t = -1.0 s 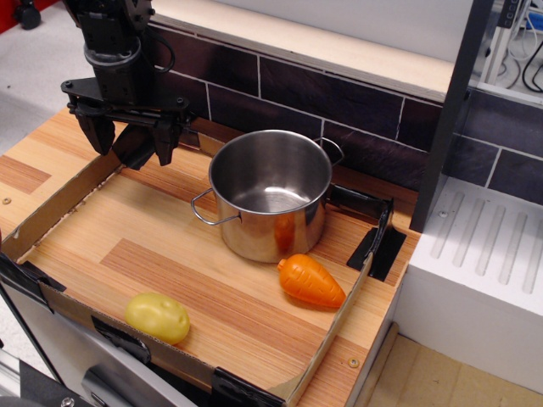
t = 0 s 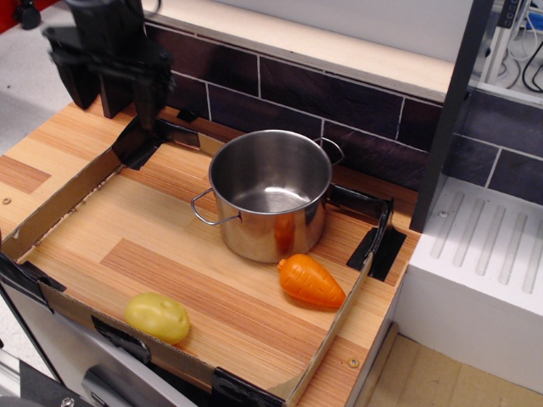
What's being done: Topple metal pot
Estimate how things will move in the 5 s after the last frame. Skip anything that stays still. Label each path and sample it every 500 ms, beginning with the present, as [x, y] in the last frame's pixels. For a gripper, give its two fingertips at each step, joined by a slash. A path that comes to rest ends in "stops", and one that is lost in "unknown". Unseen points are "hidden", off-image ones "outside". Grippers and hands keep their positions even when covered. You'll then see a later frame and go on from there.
metal pot: [270, 195] [270, 195] [270, 195] [273, 196] [288, 201] [287, 198] [277, 180] [231, 176] [209, 178] [216, 171] [216, 171]
black robot gripper: [84, 108]/[148, 128] [123, 137]/[179, 174] [204, 195]/[243, 243] [244, 202]/[272, 244] [261, 209]/[277, 229] [254, 204]/[265, 216] [215, 195]/[226, 207] [160, 196]/[172, 208] [122, 204]/[136, 215] [111, 187]/[144, 214] [94, 138]/[154, 176]

